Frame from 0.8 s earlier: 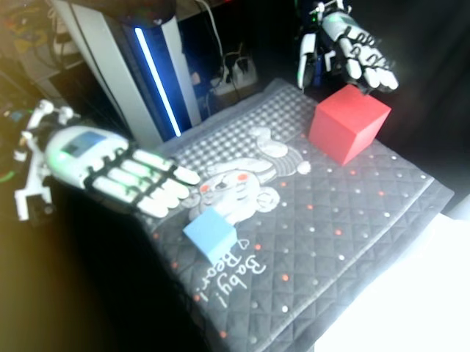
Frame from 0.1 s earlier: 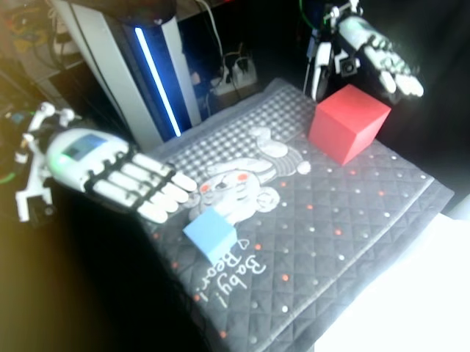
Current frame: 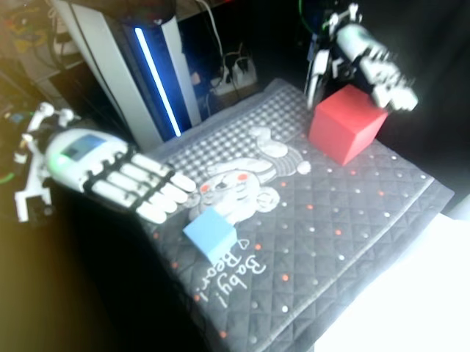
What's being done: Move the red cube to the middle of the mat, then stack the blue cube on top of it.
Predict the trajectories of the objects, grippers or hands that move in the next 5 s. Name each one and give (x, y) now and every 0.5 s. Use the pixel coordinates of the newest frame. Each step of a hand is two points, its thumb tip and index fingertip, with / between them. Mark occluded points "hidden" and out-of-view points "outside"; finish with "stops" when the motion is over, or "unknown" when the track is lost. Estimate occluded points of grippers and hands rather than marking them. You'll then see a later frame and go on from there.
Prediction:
red cube: (349, 123) (349, 123) (332, 107) (316, 127) (300, 147) (294, 155) stops
light blue cube: (211, 235) (211, 235) (211, 235) (211, 235) (211, 235) (211, 235) (211, 235) (215, 214) (253, 154) (280, 137) (289, 133)
left robot hand: (151, 178)/(193, 188) (152, 179)/(195, 190) (152, 180)/(195, 191) (150, 182)/(193, 193) (148, 184)/(192, 195) (164, 195)/(212, 213) (192, 213)/(247, 241) (205, 196)/(241, 204) (244, 137)/(278, 133) (273, 120)/(316, 110) (281, 117)/(320, 111)
right robot hand: (309, 107)/(382, 105) (308, 121)/(363, 136) (289, 102)/(325, 96) (271, 105)/(316, 114) (253, 107)/(306, 132) (263, 102)/(330, 120) (293, 90)/(376, 88) (295, 90)/(376, 87) (295, 89)/(379, 87) (298, 90)/(380, 92) (299, 93)/(377, 97)

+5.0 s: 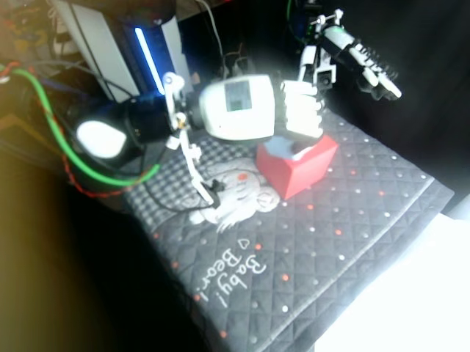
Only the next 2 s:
light blue cube: (289, 133) (292, 120) (297, 119) stops
left robot hand: (281, 117)/(320, 111) (283, 104)/(323, 95) (263, 103)/(312, 91) (223, 104)/(279, 89) (132, 110)/(183, 94)
right robot hand: (299, 93)/(377, 97) (301, 93)/(380, 95) (300, 91)/(380, 91) (300, 90)/(383, 80) (302, 88)/(394, 52)

